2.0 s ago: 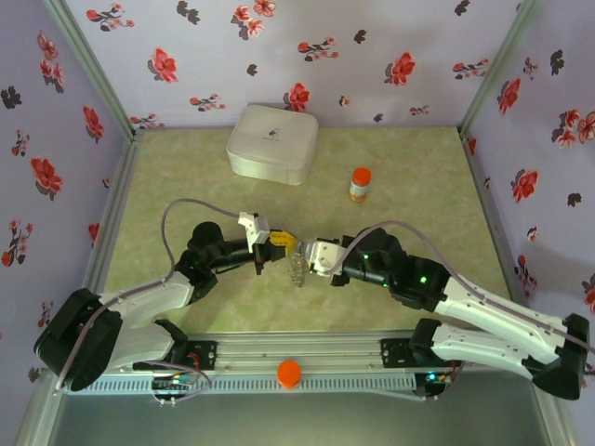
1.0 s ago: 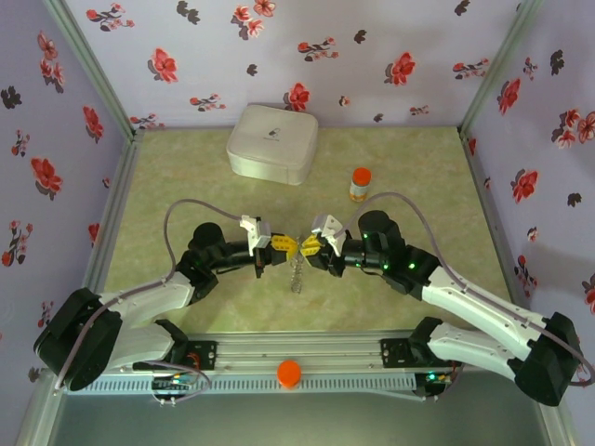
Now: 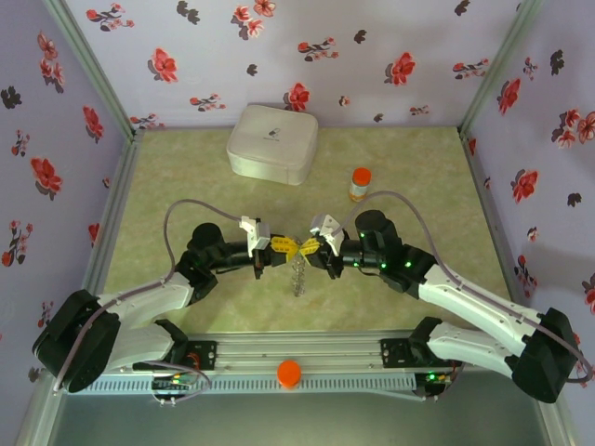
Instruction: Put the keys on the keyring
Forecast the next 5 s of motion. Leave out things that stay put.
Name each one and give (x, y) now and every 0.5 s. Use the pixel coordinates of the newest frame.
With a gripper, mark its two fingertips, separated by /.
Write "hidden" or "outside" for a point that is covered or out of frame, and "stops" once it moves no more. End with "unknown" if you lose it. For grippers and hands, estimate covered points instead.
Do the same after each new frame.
robot's left gripper: (298, 247)/(298, 248) (294, 243)/(296, 257) (291, 247)/(293, 258) (292, 251)/(293, 261) (293, 256)/(293, 259) (294, 256)/(294, 257) (296, 252)/(296, 253) stops
robot's right gripper: (301, 252)/(302, 249) (304, 253)/(304, 252) (302, 260)/(302, 259) (300, 259)/(300, 258) (297, 258)/(298, 257) (301, 260)/(302, 249) (307, 263)/(309, 251) (305, 253)/(305, 247) stops

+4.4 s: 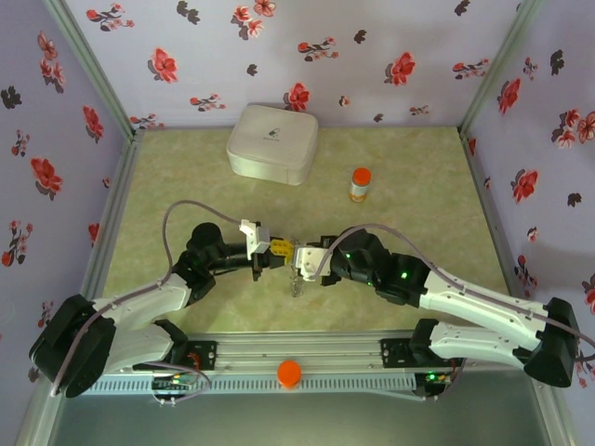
robot's right gripper: (303, 252)/(303, 251) (309, 246)/(312, 237) (300, 252)/(303, 243) (299, 251)/(299, 250) (302, 251)/(302, 250) (297, 256)/(297, 255) (299, 255)/(299, 246) (305, 252)/(307, 241) (305, 247)/(307, 236) (303, 245)/(304, 244) (302, 248)/(302, 247)

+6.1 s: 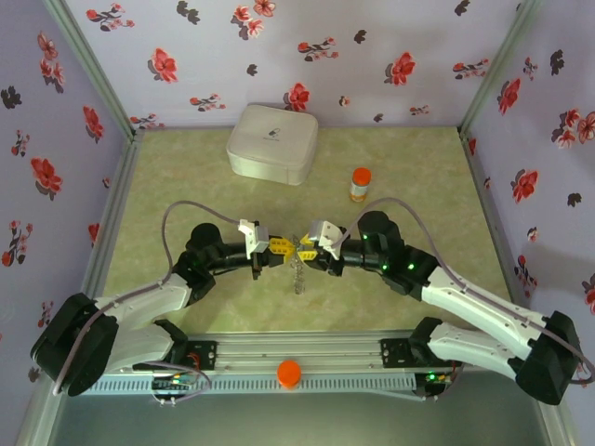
robot's right gripper: (300, 252)/(303, 242) (298, 249)/(300, 245) (299, 252)/(299, 251) (299, 255)/(299, 254) (295, 258)/(296, 252) (306, 259)/(307, 248) (309, 254)/(308, 243) (305, 256)/(304, 249) (305, 254)/(305, 253) (302, 256)/(302, 255) (303, 255)/(304, 243)

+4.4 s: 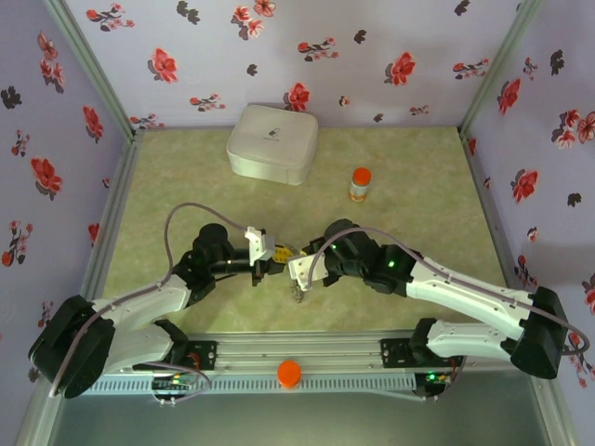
robot's left gripper: (295, 258)/(295, 258) (295, 256)/(295, 256) (295, 255)/(295, 255) (295, 254)/(295, 257) (290, 245)/(293, 259) (290, 247)/(292, 259) (291, 255)/(292, 256) (294, 254)/(295, 255) stops
robot's right gripper: (302, 256)/(302, 255) (307, 251)/(308, 243) (297, 259)/(299, 247) (296, 255)/(296, 254) (301, 253)/(301, 253) (296, 257)/(296, 256) (293, 257)/(293, 249) (306, 256)/(306, 246) (302, 257)/(301, 248) stops

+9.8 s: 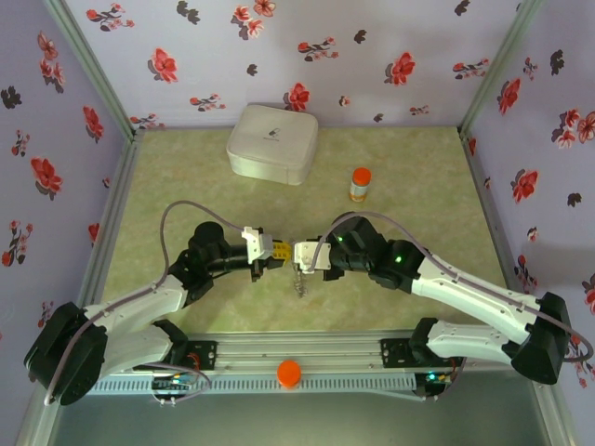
large metal keyring with small rings: (297, 268) (297, 268) (297, 268) (297, 268) (296, 267) (292, 266) (292, 267) (293, 266) (296, 265) (299, 263) (253, 261)
key with blue head: (299, 256) (299, 256) (299, 256) (299, 256) (299, 258) (298, 263) (298, 262) (299, 260) (299, 255) (300, 249) (253, 238)
robot's left gripper: (294, 252)/(294, 253) (294, 253)/(294, 253) (294, 253)/(294, 253) (294, 253)/(294, 254) (294, 253)/(294, 254) (294, 253)/(294, 254) (294, 253)/(294, 254) (293, 252)/(293, 253) (292, 251)/(292, 252) (271, 213)/(289, 247) (162, 185)/(202, 182)
robot's right gripper: (305, 256)/(305, 248) (306, 253)/(306, 245) (305, 250)/(305, 250) (302, 258)/(302, 257) (304, 259)/(304, 252) (302, 268)/(305, 253) (297, 266)/(299, 256) (300, 262)/(300, 260) (305, 251)/(306, 250) (304, 242)/(304, 241) (254, 232)/(254, 231)

